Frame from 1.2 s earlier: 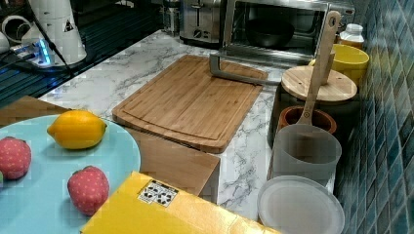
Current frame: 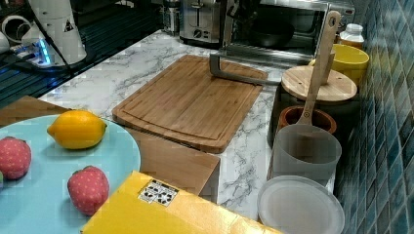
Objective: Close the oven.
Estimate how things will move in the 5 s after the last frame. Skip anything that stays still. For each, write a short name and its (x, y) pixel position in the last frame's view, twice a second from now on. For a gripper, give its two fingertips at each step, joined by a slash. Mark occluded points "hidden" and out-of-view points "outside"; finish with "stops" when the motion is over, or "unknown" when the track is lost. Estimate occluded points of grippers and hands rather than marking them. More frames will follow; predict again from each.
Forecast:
glass toaster oven door: (265, 64) (265, 64) (265, 64) (265, 64) (265, 64) (265, 64) (265, 64) (265, 62) (267, 53) (270, 45) (273, 37)
black robot gripper: (242, 27)/(252, 25) (245, 36)/(257, 36) (248, 45)/(263, 46) (245, 60)/(258, 59) (242, 74)/(254, 71) (242, 80)/(253, 77) (245, 82)/(254, 79) (248, 79)/(256, 78) (252, 63)/(259, 61) outside outside

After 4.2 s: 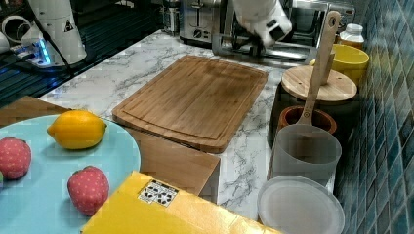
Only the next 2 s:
glass toaster oven door: (268, 50) (271, 42) (274, 34) (275, 30) (275, 30)

